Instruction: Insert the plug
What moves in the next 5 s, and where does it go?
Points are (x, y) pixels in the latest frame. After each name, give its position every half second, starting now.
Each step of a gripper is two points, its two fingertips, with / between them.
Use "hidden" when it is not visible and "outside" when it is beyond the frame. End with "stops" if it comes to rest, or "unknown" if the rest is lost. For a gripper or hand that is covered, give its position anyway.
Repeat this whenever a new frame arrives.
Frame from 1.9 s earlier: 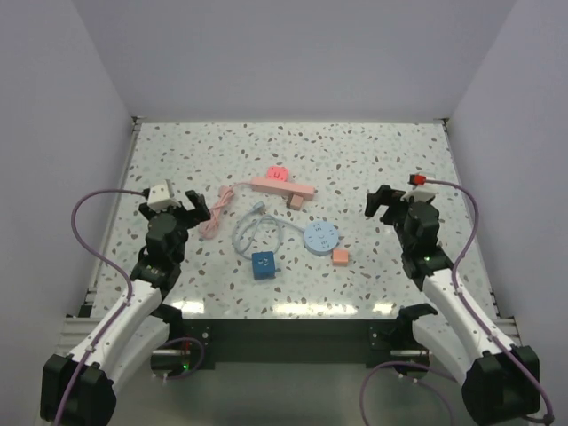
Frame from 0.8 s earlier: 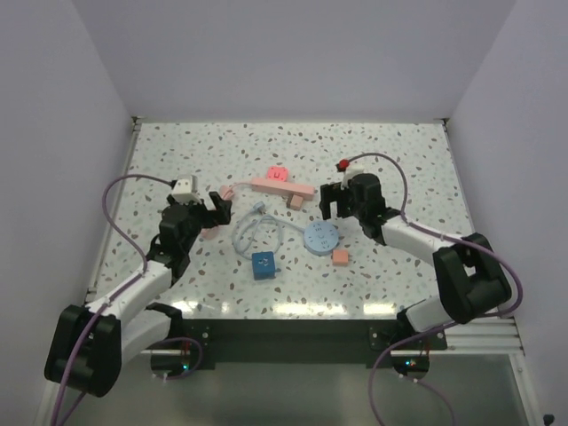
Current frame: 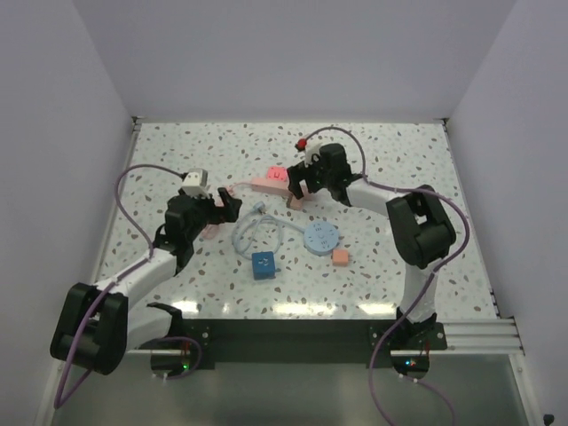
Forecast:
long pink power strip: (283, 187) (281, 189) (281, 191) (289, 192) (292, 195) (295, 195) (298, 194) (297, 190) stops
bright pink flat plug adapter: (277, 174) (277, 173) hidden (295, 171) (292, 175) (296, 177) (300, 178) (302, 172) (305, 170) (307, 175) (307, 176)
brownish pink cube plug: (295, 202) (296, 211) (291, 216) hidden hidden hidden hidden hidden hidden (284, 221) (284, 221)
robot's left gripper: (214, 200)/(240, 201) (221, 203)/(246, 204) (232, 199)/(255, 199) (236, 202)/(259, 201) (250, 187)/(271, 183) (255, 172)/(273, 171) (248, 190)/(265, 192) (235, 193)/(255, 195) stops
robot's right gripper: (289, 188)/(310, 174) (286, 196)/(295, 188) (284, 200)/(290, 194) (294, 194)/(300, 190) (291, 204)/(296, 199) (300, 209)/(305, 203) (301, 210)/(306, 205) (301, 193)/(306, 188) (293, 196)/(305, 185) (289, 205)/(307, 193) (302, 195)/(322, 192)

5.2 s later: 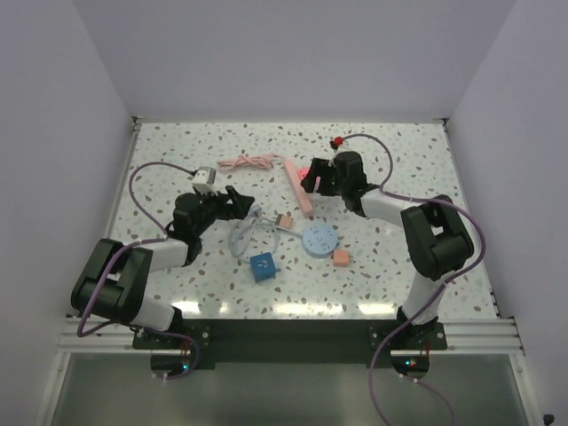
long pink power strip: (298, 187) (298, 187) (298, 187) (294, 188) (285, 191) (276, 194) (274, 197) (269, 202) (265, 203) stops
bright pink flat plug adapter: (307, 176) (307, 176) (307, 177) (303, 177) (293, 178) (283, 178) (275, 180) (268, 183) hidden hidden hidden
brownish pink cube plug: (284, 221) (284, 221) (284, 221) (284, 221) (282, 225) (281, 228) (279, 231) (277, 238) stops
round light blue power strip: (319, 240) (319, 240) (319, 240) (319, 240) (319, 241) (318, 242) (317, 245) (315, 249) stops
robot's left gripper: (231, 195)/(253, 198) (230, 196)/(253, 198) (229, 196)/(252, 199) (228, 195)/(251, 198) (228, 195)/(251, 197) (227, 195)/(251, 197) (227, 195)/(250, 198) (227, 199)/(250, 201) (224, 200)/(248, 202) (220, 203)/(244, 204) (219, 205)/(243, 205)
robot's right gripper: (302, 183)/(321, 184) (303, 182)/(319, 189) (303, 172)/(316, 180) (306, 171)/(310, 174) (303, 170)/(306, 172) (284, 174)/(288, 174) (275, 176)/(279, 176) (262, 184)/(267, 182) (255, 187)/(260, 185) (251, 189)/(256, 187) (245, 204)/(262, 196)

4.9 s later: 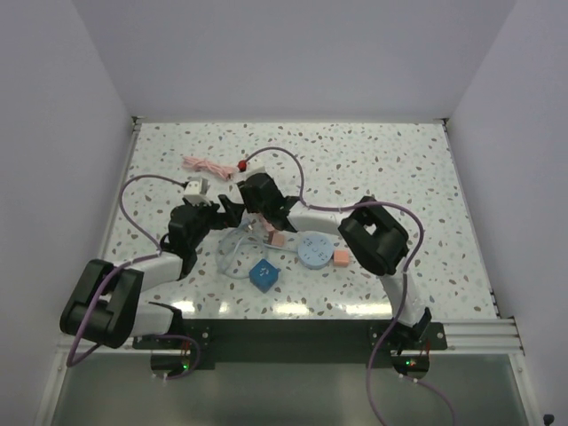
brownish pink cube plug: (277, 239) (277, 239) (277, 239) (277, 239) (277, 239) hidden hidden (286, 223) (284, 228) stops
robot's left gripper: (219, 204)/(244, 205) (218, 203)/(242, 203) (227, 203)/(250, 206) (243, 209)/(262, 218) (240, 215)/(260, 223) (215, 209)/(240, 209) (225, 208)/(248, 212) (245, 208)/(261, 221) (268, 219)/(277, 234) (273, 220)/(280, 232) (277, 225)/(283, 234)
robot's right gripper: (247, 197)/(258, 192) (242, 206)/(264, 195) (253, 207)/(277, 196) (264, 221)/(289, 213) (263, 230)/(286, 224) (274, 239)/(293, 234) (286, 238)/(301, 233) (277, 227)/(290, 216) (275, 238)/(286, 225) stops

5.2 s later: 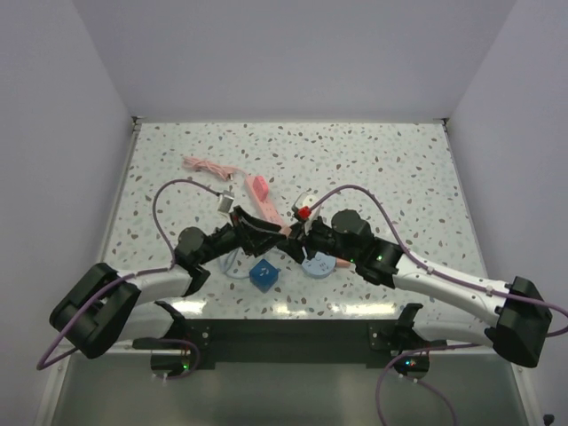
brownish pink cube plug: (286, 232) (286, 232) (284, 244) (278, 245) (276, 240) (276, 238) (275, 236) (277, 225) (284, 209) (282, 211) (280, 213)
robot's left gripper: (282, 229)/(286, 237) (286, 233)/(288, 236) (282, 241)/(282, 243) (277, 239)/(277, 244) (273, 231)/(273, 238) (273, 231)/(274, 238) (274, 232)/(274, 239) (270, 223)/(274, 240) (254, 196)/(269, 203) (250, 207)/(266, 210) (248, 213)/(264, 215)
robot's right gripper: (278, 243)/(287, 228) (278, 244)/(288, 229) (278, 241)/(296, 213) (282, 227)/(291, 209) (284, 236)/(283, 218) (279, 245)/(278, 232) (278, 243)/(277, 237) (284, 225)/(285, 220) (285, 209)/(289, 206) (283, 211)/(288, 208) (278, 216)/(284, 213)

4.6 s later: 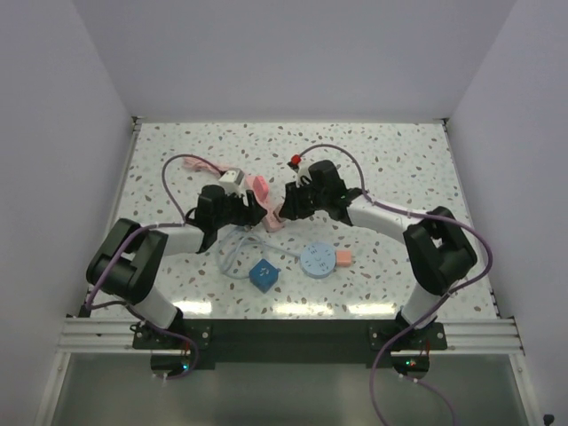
robot's right gripper: (281, 213)/(287, 211) (278, 215)/(284, 213) (272, 217)/(278, 214) (269, 214)/(276, 211) stops

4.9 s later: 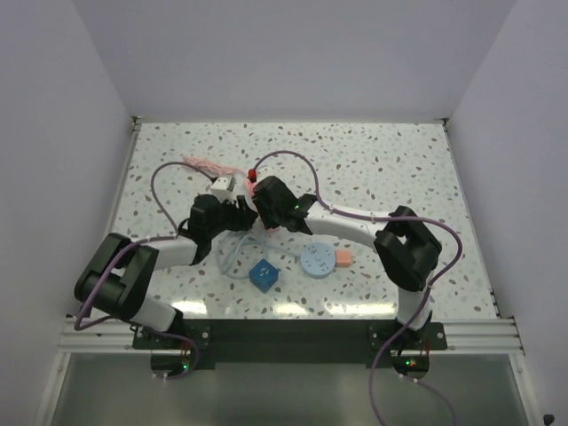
robot's left gripper: (243, 211)/(257, 213) (240, 210)/(255, 213) (239, 212)/(253, 214) (238, 212)/(252, 214) (237, 213)/(251, 215) (237, 213)/(251, 215) (236, 210)/(251, 213) (235, 209)/(251, 212) (234, 206)/(250, 209) stops
robot's right gripper: (267, 218)/(273, 214) (266, 218)/(273, 214) (266, 218)/(273, 214) (267, 218)/(274, 215) (267, 218)/(273, 215) (267, 219)/(274, 216) (267, 218)/(273, 215) (269, 220)/(287, 210) (290, 231)/(307, 221) (325, 250)/(348, 244) (340, 251)/(363, 248)

